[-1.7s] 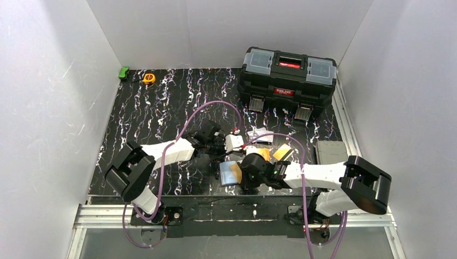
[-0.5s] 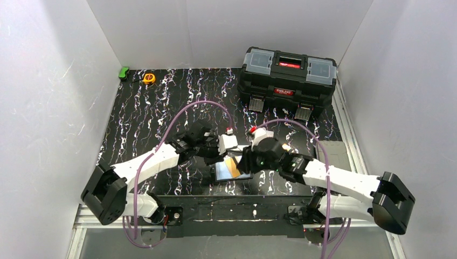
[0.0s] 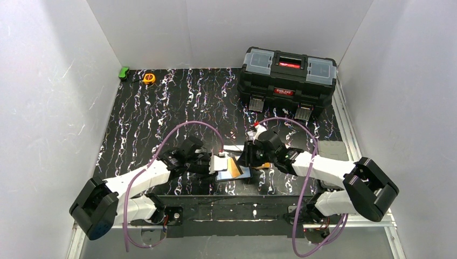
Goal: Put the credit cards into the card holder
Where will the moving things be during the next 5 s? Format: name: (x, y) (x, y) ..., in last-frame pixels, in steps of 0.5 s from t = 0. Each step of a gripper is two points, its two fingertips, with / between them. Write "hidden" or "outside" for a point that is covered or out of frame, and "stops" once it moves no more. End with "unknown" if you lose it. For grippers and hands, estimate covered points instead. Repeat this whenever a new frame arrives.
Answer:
right gripper: (244, 167)/(240, 162) (244, 174)/(241, 169) (244, 176)/(241, 170) (245, 177)/(241, 171) (248, 175)/(245, 168) (243, 181)/(240, 174) (242, 184)/(239, 176) (241, 186)/(239, 177) (239, 182)/(236, 173) (237, 178)/(234, 169) (239, 174)/(236, 167)

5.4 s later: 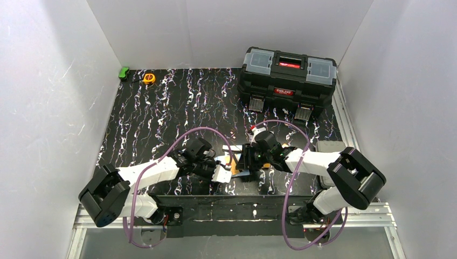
gold credit card with black stripe: (233, 165) (231, 164) (228, 164) (228, 165) (229, 165) (231, 165) (231, 165) (228, 163) (225, 161) stops
right gripper: (241, 172)/(239, 165) (242, 173)/(238, 165) (242, 174)/(237, 165) (242, 173)/(237, 165) (240, 172)/(236, 166) (239, 173)/(235, 167) (240, 173)/(237, 167) (238, 172)/(234, 165) (233, 170)/(231, 163) (232, 168)/(229, 162) (231, 165)/(228, 159)

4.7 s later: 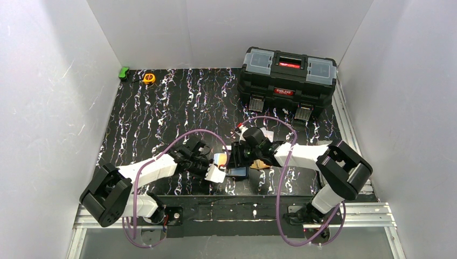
left gripper: (211, 177)/(214, 172) (211, 177)/(214, 172) (211, 177)/(214, 172) (208, 177)/(213, 172) (201, 171)/(212, 166) (201, 170)/(215, 163) (204, 170)/(218, 163) stops
right gripper: (231, 167)/(228, 161) (231, 163)/(228, 157) (227, 161)/(225, 155) (225, 161)/(222, 155) (237, 159)/(230, 154) (247, 161)/(237, 156) (250, 161)/(239, 158) (246, 157)/(235, 152) (243, 158)/(233, 153) stops

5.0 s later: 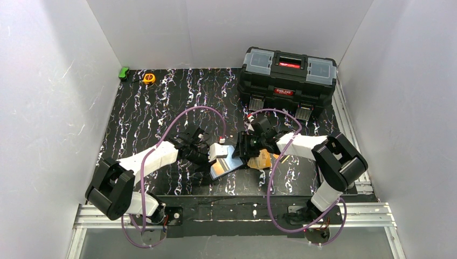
black card holder with blue sleeves: (227, 162) (222, 165) (217, 169) (216, 170) (214, 171) (212, 172) (211, 173) (210, 174) stops
left gripper: (205, 170)/(215, 164) (205, 171)/(214, 165) (206, 172)/(214, 165) (203, 171)/(212, 164) (199, 169)/(211, 162) (196, 164)/(209, 157) (198, 157)/(212, 148) (199, 159)/(213, 148) (197, 163)/(211, 152) (196, 167)/(209, 156) (194, 171)/(207, 159)
right gripper: (243, 160)/(233, 155) (236, 161)/(228, 157) (229, 162)/(223, 158) (227, 165)/(221, 160) (226, 167)/(220, 162) (225, 169)/(218, 162) (227, 172)/(219, 163) (233, 180)/(224, 174) stops

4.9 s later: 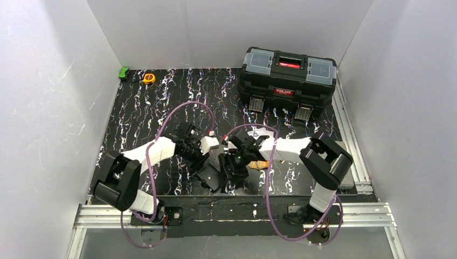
right gripper: (232, 182)/(223, 176) (234, 179)/(225, 174) (235, 175)/(226, 172) (233, 185)/(224, 178) (228, 193)/(220, 184) (226, 193)/(218, 184) (222, 195)/(215, 186) (221, 195)/(214, 186) (222, 192)/(215, 183) (225, 185)/(220, 177) (228, 177)/(223, 171)

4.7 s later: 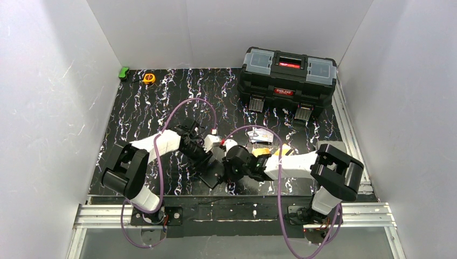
left gripper: (200, 168)/(210, 159) (192, 172)/(206, 162) (184, 175)/(202, 164) (177, 179)/(198, 167) (187, 184)/(198, 176) (194, 188)/(200, 180) (197, 189)/(202, 180) (199, 190)/(205, 180) (201, 190)/(207, 182) stops
right gripper: (227, 182)/(223, 175) (229, 174)/(223, 169) (230, 166)/(222, 164) (231, 160)/(222, 159) (225, 170)/(217, 169) (222, 176)/(215, 174) (223, 175)/(215, 173) (224, 175)/(216, 172) (231, 173)/(224, 170) (233, 167)/(224, 167) (226, 171)/(218, 170)

